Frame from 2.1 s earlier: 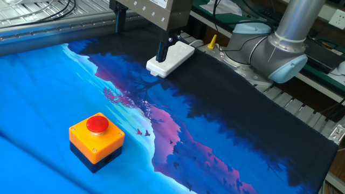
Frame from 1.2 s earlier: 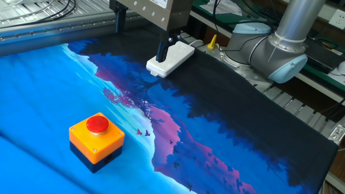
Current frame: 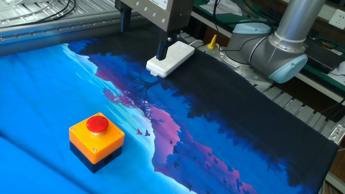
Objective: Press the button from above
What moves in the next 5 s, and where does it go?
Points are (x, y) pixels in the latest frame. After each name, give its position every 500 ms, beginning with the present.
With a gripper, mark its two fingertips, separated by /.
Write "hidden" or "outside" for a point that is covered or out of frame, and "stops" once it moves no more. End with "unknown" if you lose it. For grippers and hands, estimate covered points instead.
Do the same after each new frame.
gripper: (145, 44)/(142, 43) (143, 42)/(140, 40) (142, 41)/(140, 39) (143, 41)/(140, 39) (142, 41)/(140, 39) (143, 41)/(141, 40) (133, 43)/(131, 42) (128, 44)/(126, 42) (134, 48)/(132, 46) (152, 55)/(149, 54) (161, 54)/(159, 53)

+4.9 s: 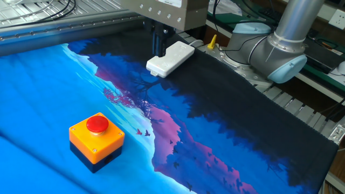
gripper: (162, 55)/(159, 54) (147, 50)/(145, 49) (138, 52)/(136, 51) (123, 54)/(121, 52) (126, 57)/(123, 56) (151, 60)/(148, 59) (156, 62)/(153, 61) (153, 64)/(149, 63) (148, 62)/(145, 61) (143, 62)/(140, 61) (130, 69)/(127, 68)

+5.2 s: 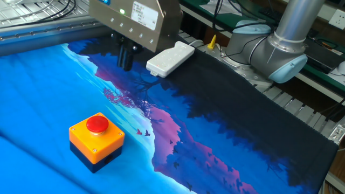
gripper: (127, 68)/(124, 66) (143, 58)/(140, 56) (147, 58)/(144, 56) (146, 62)/(143, 61) (141, 68)/(138, 66) (135, 67)/(132, 66) (116, 87)/(113, 85) (100, 110)/(97, 108) (96, 115)/(94, 114) (87, 109)/(84, 107) (89, 112)/(86, 110)

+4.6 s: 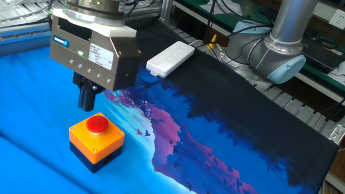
orange box with red button: (97, 142) (97, 142) (97, 142) (97, 142) (97, 142) (97, 142) (107, 133) (113, 128) stops
gripper: (87, 109)/(85, 108) (89, 112)/(86, 110) (92, 120)/(89, 118) (93, 126)/(90, 124) (98, 128)/(96, 127) (97, 133)/(95, 132) (97, 135)/(95, 134) (101, 124)/(98, 122) (104, 85)/(102, 83) (112, 60)/(109, 58) (116, 51)/(113, 50)

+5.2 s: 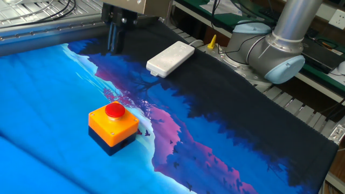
orange box with red button: (113, 128) (113, 128) (113, 128) (113, 128) (110, 132) (107, 136) (103, 141) stops
gripper: (117, 51)/(114, 50) (120, 61)/(117, 60) (120, 77)/(118, 76) (119, 82)/(117, 81) (113, 67)/(110, 66) (113, 60)/(110, 59) (119, 64)/(116, 62) (125, 65)/(122, 63) stops

